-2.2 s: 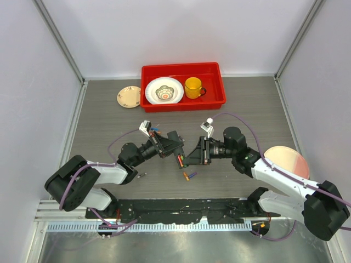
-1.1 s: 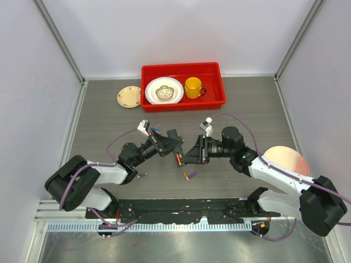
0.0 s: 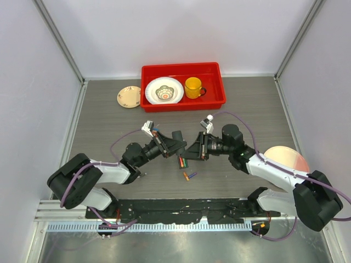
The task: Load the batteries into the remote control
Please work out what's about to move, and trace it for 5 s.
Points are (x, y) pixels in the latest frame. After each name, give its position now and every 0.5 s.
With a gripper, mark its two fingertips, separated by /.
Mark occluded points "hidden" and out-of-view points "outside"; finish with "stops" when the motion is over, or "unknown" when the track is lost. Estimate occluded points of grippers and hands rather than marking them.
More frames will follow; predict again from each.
black remote control: (180, 150) (182, 152) (181, 152) (180, 151) (179, 151) (179, 151) (179, 151) (179, 150) (176, 151) (171, 153) (167, 155)
green battery: (184, 162) (185, 164) (185, 164) (185, 164) (184, 164) (184, 164) (184, 163) (184, 162) (181, 163) (176, 164) (172, 166)
red-orange battery: (182, 162) (182, 164) (182, 164) (182, 164) (182, 164) (182, 164) (181, 163) (181, 162) (178, 163) (174, 165) (169, 166)
robot's left gripper: (186, 144)/(186, 143) (188, 145)/(188, 145) (188, 147)/(188, 147) (185, 145)/(185, 144) (185, 145)/(185, 144) (185, 145)/(185, 144) (185, 145)/(185, 144) (185, 143)/(185, 143) (177, 138)/(178, 137) (172, 147)/(173, 146) (171, 147)/(171, 147)
robot's right gripper: (181, 155)/(182, 155) (182, 153)/(184, 154) (184, 155)/(186, 156) (182, 159)/(184, 160) (182, 159)/(183, 160) (181, 159)/(183, 160) (178, 165)/(180, 166) (177, 163)/(179, 165) (188, 150)/(198, 150) (210, 150)/(225, 151) (210, 149)/(222, 151)

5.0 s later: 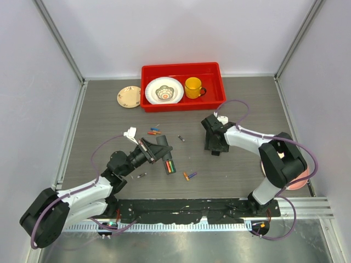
black remote control: (166, 155) (167, 156) (167, 156) (167, 156) (169, 154) (180, 150) (181, 146) stops
black battery cover: (216, 150) (215, 150) (214, 150) (214, 150) (217, 148) (206, 155) (197, 157) (191, 156) (189, 155) stops
green battery: (171, 166) (171, 166) (171, 167) (172, 167) (173, 165) (185, 160) (188, 156) hidden hidden hidden hidden
red-orange battery: (168, 167) (168, 167) (169, 167) (169, 168) (171, 166) (182, 161) (185, 156) (185, 154) hidden hidden hidden
robot's left gripper: (171, 147)/(171, 147) (171, 148)/(172, 147) (172, 149)/(172, 148) (172, 149)/(173, 149) (172, 148)/(173, 147) (184, 142)/(185, 142) (185, 138)/(186, 137) stops
robot's right gripper: (210, 149)/(222, 151) (209, 148)/(220, 150) (210, 149)/(220, 150) (212, 149)/(220, 150) (216, 152)/(224, 153) (203, 149)/(212, 146) (196, 159)/(204, 156) (188, 157)/(196, 154) stops

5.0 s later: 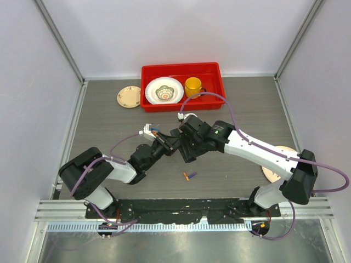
robot's left gripper: (185, 138)/(185, 137) (185, 139)/(185, 138) (185, 138)/(185, 137) (185, 138)/(185, 137) (185, 139)/(186, 138) (186, 140)/(186, 139) (186, 141)/(187, 140) (186, 143)/(187, 142) stops

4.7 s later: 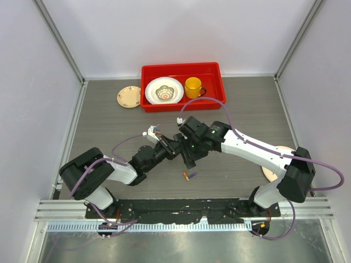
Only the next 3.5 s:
black remote control: (184, 151) (185, 149) (185, 149) (185, 148) (173, 129) (159, 142) (160, 147) (160, 148)
robot's left gripper: (188, 144)/(189, 143) (189, 143)/(190, 142) (189, 142)/(190, 142) (190, 142)/(190, 142) (175, 116)/(177, 115) (151, 143)/(152, 144) (156, 143)/(160, 146) (161, 140)/(173, 147)
robot's right gripper: (187, 161)/(194, 158) (188, 159)/(195, 156) (188, 156)/(195, 154) (190, 150)/(196, 148) (209, 149)/(216, 147) (212, 146)/(219, 145) (217, 145)/(227, 144) (222, 146)/(231, 145)

